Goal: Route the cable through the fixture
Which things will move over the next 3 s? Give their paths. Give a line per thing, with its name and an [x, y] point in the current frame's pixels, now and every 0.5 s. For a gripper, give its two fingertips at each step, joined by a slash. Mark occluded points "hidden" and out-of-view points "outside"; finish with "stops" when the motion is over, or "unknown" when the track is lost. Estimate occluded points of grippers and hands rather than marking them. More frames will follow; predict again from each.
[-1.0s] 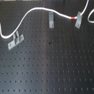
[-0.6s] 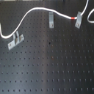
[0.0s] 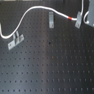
robot gripper: [91, 7]/[93, 8] [78, 3]/[82, 3] [72, 2]/[75, 3] outside outside outside [72, 3]/[75, 4]

